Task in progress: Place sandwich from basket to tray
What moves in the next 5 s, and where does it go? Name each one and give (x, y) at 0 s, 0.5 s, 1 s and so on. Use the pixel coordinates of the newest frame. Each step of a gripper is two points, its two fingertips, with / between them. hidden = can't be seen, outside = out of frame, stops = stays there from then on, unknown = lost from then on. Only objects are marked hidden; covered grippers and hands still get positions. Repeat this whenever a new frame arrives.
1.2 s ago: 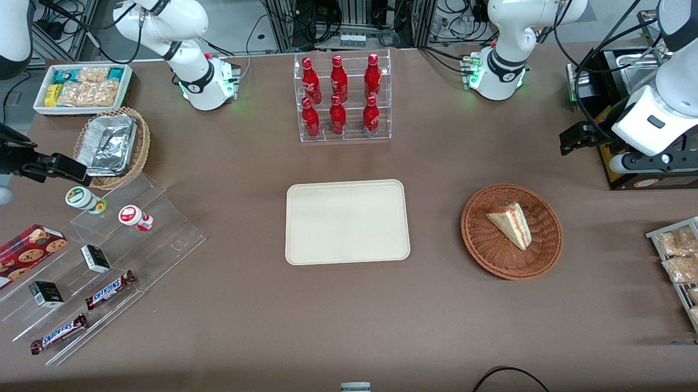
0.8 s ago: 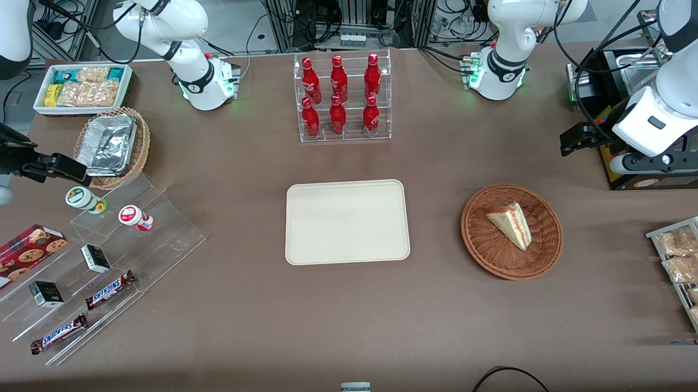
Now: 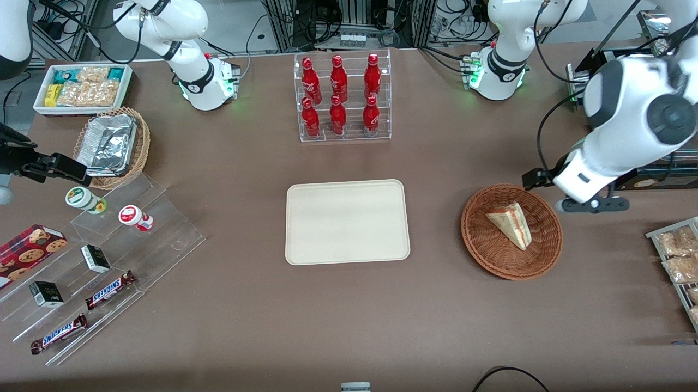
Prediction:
triangular sandwich: (510, 224) (510, 224) (510, 224) (510, 224) (510, 224) (510, 224) (513, 222) (511, 218) (488, 215) (421, 216) (367, 216)
gripper: (528, 187)/(565, 186) (512, 208)/(544, 207) (510, 215)/(539, 205) (512, 224)/(532, 203) (509, 224)/(527, 203) (502, 226)/(520, 205) (504, 219)/(512, 210) (512, 209)/(516, 205) (487, 203)/(491, 200) (416, 197)/(421, 196) (361, 197)/(366, 196)

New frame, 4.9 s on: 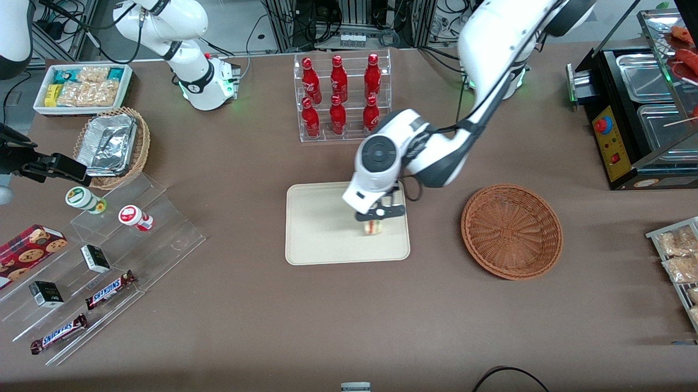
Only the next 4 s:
triangular sandwich: (372, 216) (352, 216) stops
gripper: (371, 197)/(376, 196) (349, 201)/(353, 200) (352, 205)/(356, 203) (347, 208)/(359, 204) (338, 209)/(367, 200) (360, 195)/(394, 189) (450, 209)/(489, 207) (481, 197)/(521, 196) (541, 150)/(585, 149)

